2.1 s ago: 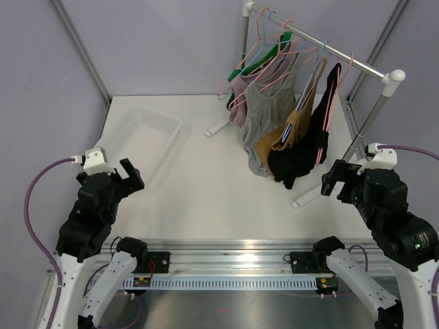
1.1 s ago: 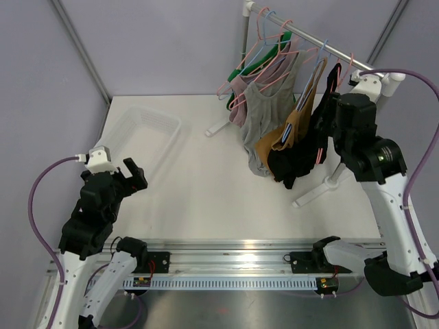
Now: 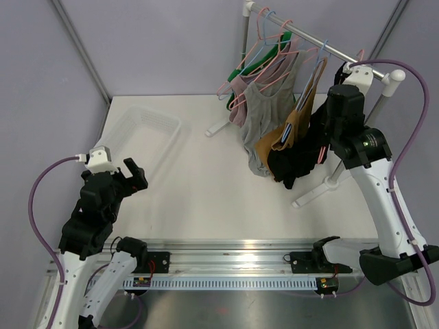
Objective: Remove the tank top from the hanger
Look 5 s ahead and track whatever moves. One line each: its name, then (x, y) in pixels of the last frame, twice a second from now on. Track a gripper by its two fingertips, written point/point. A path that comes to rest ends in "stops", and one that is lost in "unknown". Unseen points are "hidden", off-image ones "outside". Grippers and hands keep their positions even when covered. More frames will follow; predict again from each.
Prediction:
black tank top: (309, 143) (313, 140) (315, 158) (299, 180) (262, 170) (247, 166) (246, 168) (244, 170) (234, 180) (244, 194) (223, 197)
pink hanger: (338, 106) (347, 105) (346, 139) (319, 161) (261, 135) (234, 127) (231, 129) (234, 137) (240, 156) (244, 95) (301, 74)
robot's left gripper: (115, 177)/(142, 169) (115, 177)/(142, 169) (124, 173)/(150, 167) (163, 143)/(179, 150) (136, 121)/(159, 128) (170, 116)/(190, 121) (186, 115)/(195, 117) (176, 115)/(176, 115) (159, 130)/(159, 130) (188, 178)/(188, 178) (154, 180)/(154, 180)
robot's right gripper: (338, 109)/(338, 109) (345, 109)/(345, 109) (350, 152)/(350, 152) (335, 186)/(336, 186) (269, 127)/(269, 127) (244, 132)/(244, 132) (239, 130)/(239, 130) (245, 140)/(245, 140) (256, 171)/(256, 171) (250, 109)/(250, 109) (304, 93)/(304, 93)

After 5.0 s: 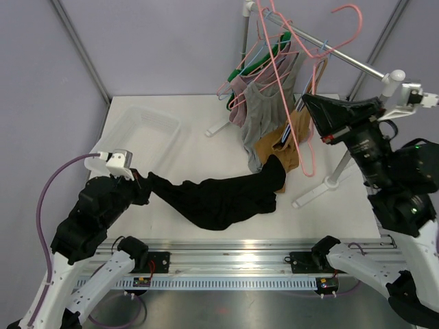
black tank top: (223, 197) (224, 199) (224, 199) (224, 199) (224, 199) (224, 199) (224, 199) (220, 191) (186, 158) (134, 129) (125, 114)
pink hanger: (302, 74) (349, 135) (347, 118) (344, 103) (336, 112) (344, 108) (338, 113) (341, 112) (333, 109) stops
robot's left gripper: (154, 180)/(154, 180) (139, 181)/(163, 183) (134, 181)/(159, 182) (134, 182)/(159, 183) (150, 177)/(175, 178) (208, 182)/(232, 187) (220, 196)/(240, 202) (223, 188)/(224, 188) (175, 131)/(176, 131) (124, 95)/(125, 95) (103, 78)/(104, 77)
robot's right gripper: (304, 93)/(305, 93) (352, 150)/(352, 150) (338, 113)/(338, 113) (343, 104)/(344, 104) (328, 109)/(348, 121) (331, 132)/(360, 136) (312, 178)/(336, 169) (311, 183)/(335, 172) (311, 183)/(335, 172) (311, 182)/(335, 172) (307, 177)/(331, 168)

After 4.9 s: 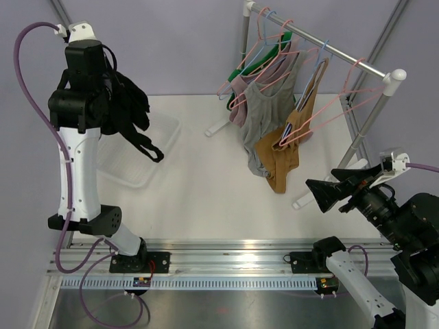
black tank top: (122, 108) (135, 137) (141, 149) stops
brown tank top: (288, 136) (288, 136) (288, 136) (288, 136) (288, 136) (289, 136) (287, 144) (282, 168) (268, 191) (264, 191) (251, 188)
blue hanger: (306, 95) (306, 95) (306, 95) (307, 94) (309, 93) (317, 81) (315, 104) (295, 149) (276, 173) (274, 177) (270, 181)
robot's left gripper: (105, 79)/(105, 79) (106, 103)/(133, 96) (121, 158)/(147, 151) (141, 176)/(164, 173) (145, 176)/(169, 174) (145, 176)/(168, 174) (143, 175)/(167, 173) (155, 165)/(177, 167) (215, 151)/(233, 165) (229, 145)/(234, 148) (197, 141)/(197, 141)
robot's right gripper: (308, 178)/(332, 169) (300, 158)/(323, 153) (295, 106)/(319, 112) (299, 93)/(308, 97) (305, 94)/(305, 94) (311, 80)/(311, 80) (310, 107)/(310, 107) (293, 163)/(293, 163) (281, 188)/(281, 188) (281, 190)/(281, 190) (276, 191)/(276, 191)

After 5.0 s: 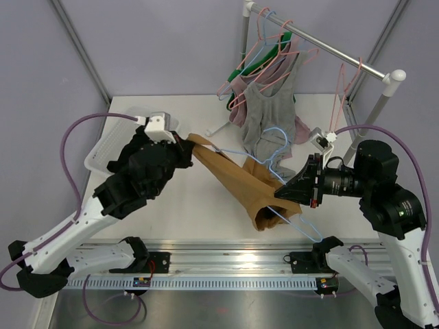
brown tank top: (250, 188) (240, 200) (254, 204) (250, 208) (241, 213) stops
blue hanger: (270, 181) (257, 171) (277, 101) (302, 106) (310, 110) (314, 114) (320, 92) (330, 107) (338, 111) stops
robot's left gripper: (192, 141)/(192, 141) (195, 159)/(195, 159) (211, 192)/(211, 192) (201, 194)/(201, 194) (178, 190)/(195, 195) (158, 187)/(182, 195) (154, 187)/(178, 195) (154, 187)/(177, 195) (162, 185)/(186, 192) (200, 188)/(223, 197) (229, 202)/(250, 214)
robot's right gripper: (275, 192)/(275, 192) (273, 188)/(273, 188) (279, 128)/(279, 128) (295, 133)/(295, 133) (301, 128)/(301, 128) (306, 116)/(306, 116) (315, 88)/(315, 88) (327, 109)/(327, 109) (321, 111)/(337, 117) (314, 134)/(342, 137) (307, 179)/(330, 168)

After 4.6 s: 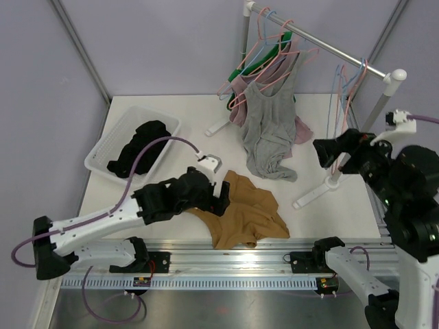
pink hanger: (344, 116) (343, 115) (343, 115) (345, 115) (343, 115) (342, 115) (342, 115) (339, 114) (339, 113) stops
brown tank top: (239, 213) (239, 213) (234, 208) (215, 190) (171, 157) (142, 137) (145, 149) stops
robot's left gripper: (206, 191)/(228, 201) (230, 203)/(251, 215) (239, 211)/(239, 211) (208, 162)/(208, 162) (142, 105)/(142, 104) (116, 121)/(140, 111) (120, 143)/(145, 134) (138, 173)/(160, 170) stops
robot's right gripper: (316, 140)/(343, 142) (306, 182)/(328, 170) (306, 190)/(327, 175) (306, 190)/(328, 175) (307, 190)/(329, 175) (308, 176)/(332, 165) (292, 123)/(311, 124) (272, 88)/(289, 95) (256, 69)/(277, 76) (264, 72)/(274, 75) (275, 74)/(275, 74)

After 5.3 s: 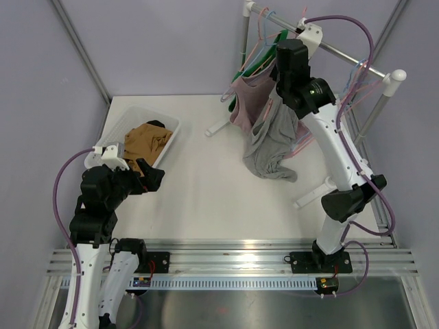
pink hanger: (338, 108) (337, 108) (339, 110) (340, 113) (341, 115) stops
blue hanger: (333, 107) (331, 106) (334, 107) (337, 110) stops
grey tank top: (273, 132) (275, 137) (269, 157) (262, 165) (259, 168) (255, 171) (241, 179) (246, 190) (247, 193) stops
pink hanger: (284, 66) (294, 82) (274, 140) (259, 162) (252, 170) (251, 175) (253, 187) (244, 145) (268, 114) (304, 127) (320, 108)
robot's left gripper: (141, 173)/(163, 171) (142, 173)/(164, 170) (164, 162)/(184, 164) (196, 155)/(218, 162) (202, 150)/(220, 155) (207, 152)/(207, 152) (168, 156)/(168, 156) (209, 191)/(209, 191) (214, 208)/(215, 208) (171, 185)/(194, 192) (143, 189)/(167, 193)
robot's right gripper: (283, 66)/(283, 66) (286, 86)/(286, 86) (272, 146)/(272, 146) (252, 171)/(252, 171) (249, 177)/(249, 177) (250, 180)/(250, 180) (258, 202)/(258, 202) (247, 166)/(247, 166) (262, 138)/(262, 138) (302, 145)/(302, 145) (305, 106)/(305, 106)

